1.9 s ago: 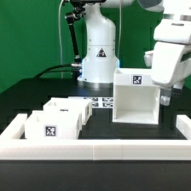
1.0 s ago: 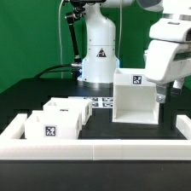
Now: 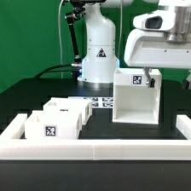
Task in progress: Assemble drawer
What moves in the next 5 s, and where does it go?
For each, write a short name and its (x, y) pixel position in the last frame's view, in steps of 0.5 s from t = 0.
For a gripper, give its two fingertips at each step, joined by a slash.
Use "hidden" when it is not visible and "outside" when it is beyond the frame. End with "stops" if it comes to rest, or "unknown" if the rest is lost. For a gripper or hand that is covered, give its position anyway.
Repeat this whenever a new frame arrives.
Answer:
white drawer cabinet: (137, 96) (137, 96) (137, 96) (137, 96) (137, 96) (138, 96) (138, 97) (140, 100) (146, 107) (150, 108) (155, 110)
gripper: (154, 86)/(183, 87) (151, 67)/(179, 68) (150, 67)/(178, 68) (147, 71)/(174, 72) (148, 76)/(174, 77) (157, 77)/(165, 77) (160, 77)/(161, 77) (160, 79)/(161, 79) (166, 84)/(168, 84) (179, 89)/(181, 88) (180, 88)/(182, 88)

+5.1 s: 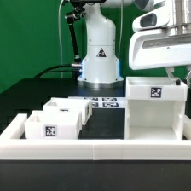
white drawer cabinet: (155, 110) (145, 108) (151, 108) (158, 109) (163, 111) (165, 113) (166, 114) stops
gripper: (180, 88)/(182, 88) (170, 89)/(173, 89) (171, 87)/(173, 86) (172, 88)/(174, 88) (175, 90)/(176, 90) (181, 97)/(182, 97) (177, 97)/(186, 96) (176, 88)/outside (171, 74)/outside (153, 76)/(189, 69) (146, 75)/(182, 69)

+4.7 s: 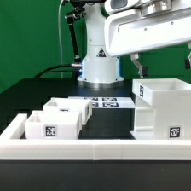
white drawer with knob: (53, 127) (53, 127) (53, 127) (53, 127) (53, 127) (53, 127) (53, 127) (53, 127) (52, 127) (47, 127) (53, 124)
gripper: (149, 75)/(185, 69) (123, 75)/(158, 70) (100, 77)/(133, 74) (77, 85)/(109, 81) (56, 98)/(88, 96) (55, 110)/(86, 108) (56, 123)/(87, 122) (56, 129)/(86, 129) (66, 129)/(78, 129) (71, 129)/(73, 129) (75, 127)/(76, 127)

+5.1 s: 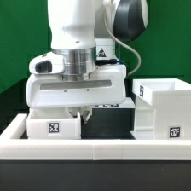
white drawer with knob: (55, 123) (62, 123) (68, 123) (75, 124) (82, 124) (90, 126) (99, 128) (120, 131) stops
gripper: (77, 124)/(79, 124) (78, 121)/(80, 121) (82, 119)/(83, 118) (79, 119)/(80, 118) (83, 119)/(83, 118) (87, 122)/(87, 121) (92, 124)/(92, 123) (107, 127)/(106, 126) (107, 128)/(107, 127) (109, 127)/(109, 126) (109, 127)/(109, 127)

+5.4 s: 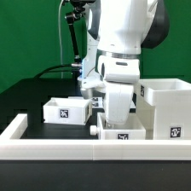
white drawer with knob: (120, 131) (124, 131) (128, 131) (131, 131) stops
gripper: (109, 127)/(109, 127) (112, 128)/(112, 127) (116, 128)/(115, 127) (117, 128)/(116, 128) (120, 128)/(120, 128) (121, 128)/(119, 124) (114, 116)/(110, 107) (98, 116)/(95, 106) (94, 125)/(90, 114) (84, 129)/(79, 116) (88, 131)/(83, 118)

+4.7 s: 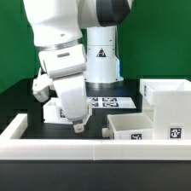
white drawer with knob: (132, 131) (132, 131) (132, 131) (134, 131) (140, 131) (144, 131) (147, 131) (161, 130) stops
gripper: (78, 129)/(74, 116) (97, 131)/(92, 118) (105, 132)/(100, 119) (110, 138)/(104, 123) (120, 136)/(114, 122) (121, 137)/(116, 122) (122, 137)/(116, 122) (139, 136)/(133, 121) (132, 137)/(126, 121) (98, 127)/(98, 113) (80, 106)/(82, 95)

